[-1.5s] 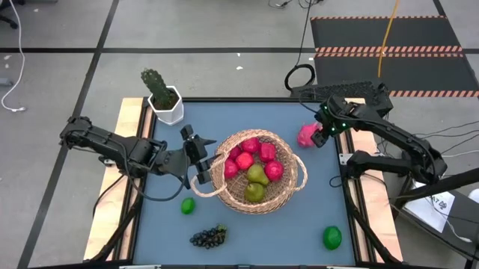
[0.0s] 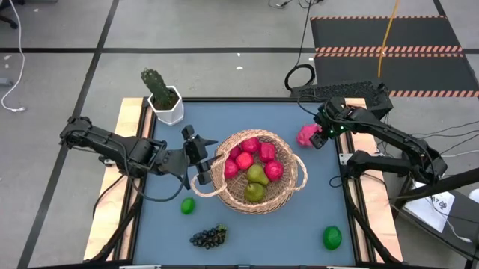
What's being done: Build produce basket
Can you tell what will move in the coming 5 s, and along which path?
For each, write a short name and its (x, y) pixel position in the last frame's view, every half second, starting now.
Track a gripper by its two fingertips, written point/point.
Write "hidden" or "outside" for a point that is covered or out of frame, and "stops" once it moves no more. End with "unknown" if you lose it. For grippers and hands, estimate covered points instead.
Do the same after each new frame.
pink dragon fruit: (309, 134) (309, 134) (308, 134) (310, 134) (311, 133) (308, 126) (304, 119) (291, 123) (279, 127) (271, 136) (267, 146)
robot's right gripper: (315, 138)/(320, 134) (315, 138)/(318, 135) (314, 138)/(319, 134) (315, 137)/(318, 135) (316, 136)/(316, 136) (313, 129)/(313, 129) (309, 122)/(309, 122) (297, 125)/(297, 125) (286, 132)/(286, 131) (278, 143)/(278, 143) (275, 152)/(275, 152)

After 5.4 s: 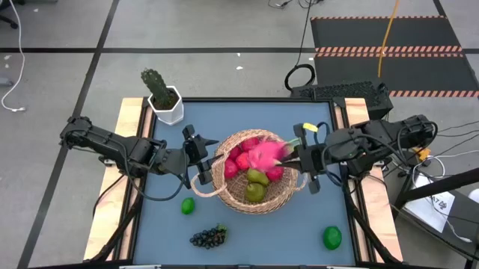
pink dragon fruit: (267, 155) (267, 161) (266, 163) (265, 154) (256, 157) (251, 163) (250, 166) (249, 172) (243, 176) (238, 183) (238, 185)
robot's right gripper: (277, 163)/(277, 163) (279, 175)/(279, 174) (278, 174)/(278, 174) (275, 161)/(275, 161) (265, 159)/(265, 159) (254, 169)/(254, 169) (254, 170)/(254, 170) (251, 175)/(251, 175) (251, 179)/(250, 176) (249, 176)/(248, 166) (257, 176)/(256, 166)

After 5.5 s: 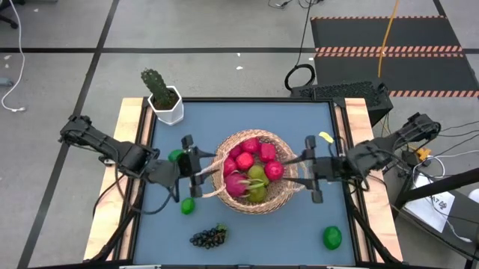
robot's left gripper: (218, 155)/(221, 168) (210, 175)/(211, 189) (209, 218)/(209, 224) (201, 238)/(201, 240) (190, 213)/(193, 220) (181, 205)/(193, 217) (177, 205)/(189, 214) (178, 200)/(194, 211) (179, 199)/(194, 210) (181, 201)/(191, 208) (183, 204)/(191, 211)
robot's right gripper: (282, 177)/(280, 164) (305, 183)/(303, 170) (316, 191)/(313, 178) (317, 189)/(314, 176) (314, 192)/(311, 179) stops

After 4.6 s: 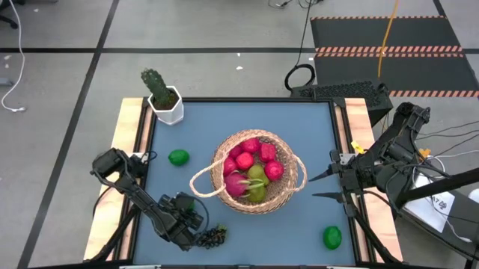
small green lime: (188, 205) hidden hidden hidden (189, 195) (193, 193) (197, 191) (200, 186) (203, 182) (204, 179) (208, 187)
robot's left gripper: (181, 202)/(190, 208) (184, 204)/(192, 212) (179, 201)/(187, 210) (187, 197)/(193, 209) (187, 184)/(192, 197) (194, 181)/(199, 195) (200, 180)/(203, 193) (203, 176)/(203, 186) (207, 171)/(205, 180) (208, 168)/(206, 177) (210, 175)/(211, 187)

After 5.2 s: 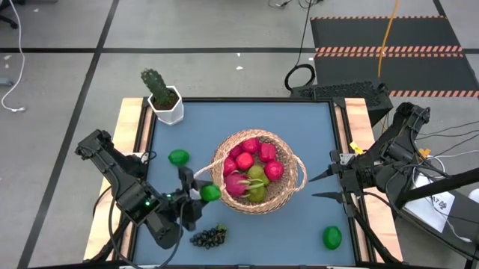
small green lime: (210, 193) (217, 200) (219, 198) (222, 191) (227, 179) (241, 155) (259, 148) (266, 155) (269, 159) (269, 163) (269, 167)
robot's left gripper: (213, 183)/(213, 196) (220, 190)/(223, 206) (222, 192)/(227, 207) (224, 186)/(230, 200) (228, 176)/(235, 190) (238, 149)/(247, 160) (260, 147)/(267, 158) (265, 152)/(271, 163) (266, 155)/(271, 166) (267, 159)/(271, 171) (267, 162)/(270, 174)

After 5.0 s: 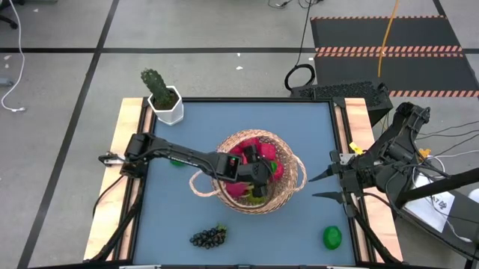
small green lime: (269, 167) (269, 164) (265, 162) (262, 160) stops
robot's left gripper: (267, 162)/(270, 174) (266, 157)/(270, 172) (269, 162)/(273, 183) (249, 167)/(253, 181) (214, 161)/(221, 172) (211, 169)/(217, 179) (215, 170)/(220, 182) (217, 169)/(222, 181) stops
robot's right gripper: (312, 195)/(309, 182) (312, 195)/(309, 182) (311, 196)/(308, 183) (308, 200)/(305, 187) (314, 208)/(311, 195) (330, 251)/(323, 238) (337, 255)/(331, 243) (339, 247)/(332, 235) (340, 250)/(326, 234) (340, 246)/(326, 231) (337, 246)/(324, 232)

